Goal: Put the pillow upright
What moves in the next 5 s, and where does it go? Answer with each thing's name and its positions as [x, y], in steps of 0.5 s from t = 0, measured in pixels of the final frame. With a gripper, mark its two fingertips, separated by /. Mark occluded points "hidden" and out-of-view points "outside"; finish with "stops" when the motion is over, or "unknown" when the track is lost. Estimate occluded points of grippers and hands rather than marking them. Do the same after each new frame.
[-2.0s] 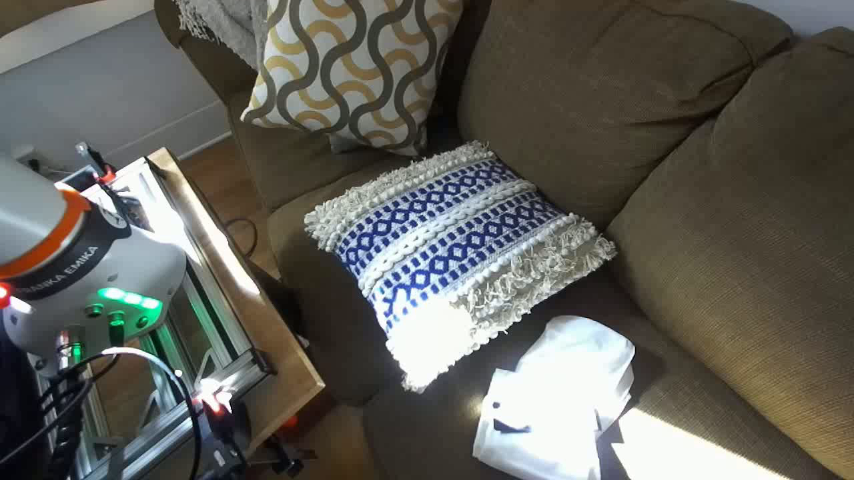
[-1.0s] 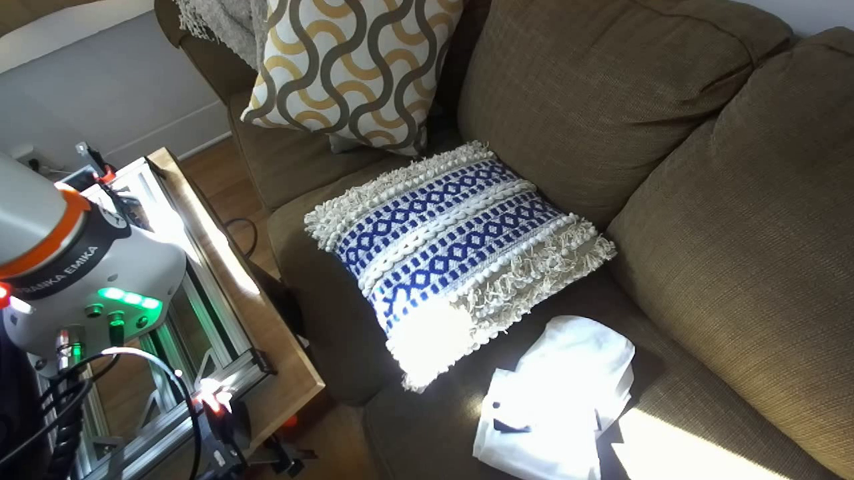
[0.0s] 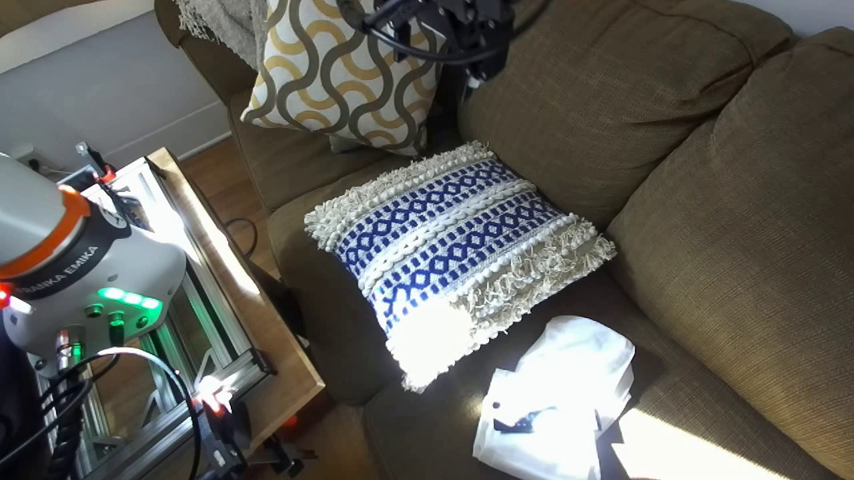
gripper: [463, 100]/[404, 64] [489, 149]/[433, 104] [517, 217]/[471, 171] [503, 299]/[473, 246] [515, 312]/[484, 259] [525, 344]/[495, 298] [504, 339]/[480, 293] [532, 340]/[503, 302] [507, 313]/[486, 290] [497, 303]/[490, 296] [497, 294]/[492, 290]

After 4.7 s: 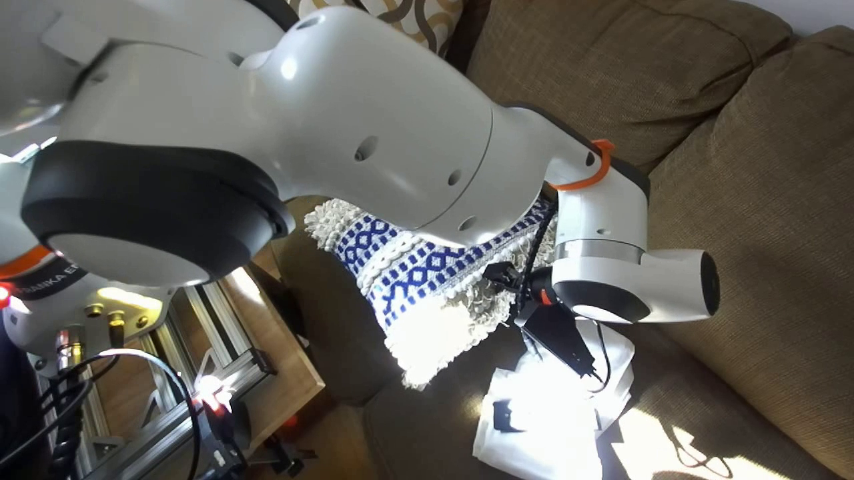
blue and white fringed pillow: [454, 251] [452, 246] [451, 242] [450, 239] [451, 228] [456, 198] [459, 173] [462, 149] [457, 147] [492, 139] [505, 139]
gripper: [495, 299]/[490, 295] [501, 288]/[495, 286] [504, 266]/[497, 265] [500, 260]/[492, 260] [517, 240]/[509, 241] [511, 171]/[502, 175] [490, 95]/[483, 102] [452, 62]/[445, 70] [437, 62]/[431, 71] [459, 23]/[456, 33] [478, 6]/[474, 16]

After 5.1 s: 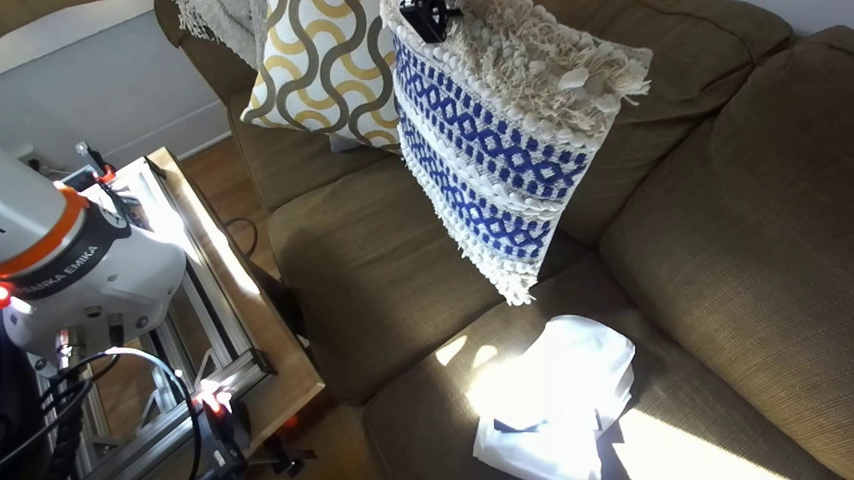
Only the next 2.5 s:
blue and white fringed pillow: [503, 141] [471, 162] [486, 159] [500, 152] [528, 141] [528, 143]
gripper: [470, 18]/[466, 27] [447, 57]/[443, 65] [458, 54]/[453, 62] [489, 55]/[485, 63] [536, 45]/[531, 53] [569, 15]/[551, 50]

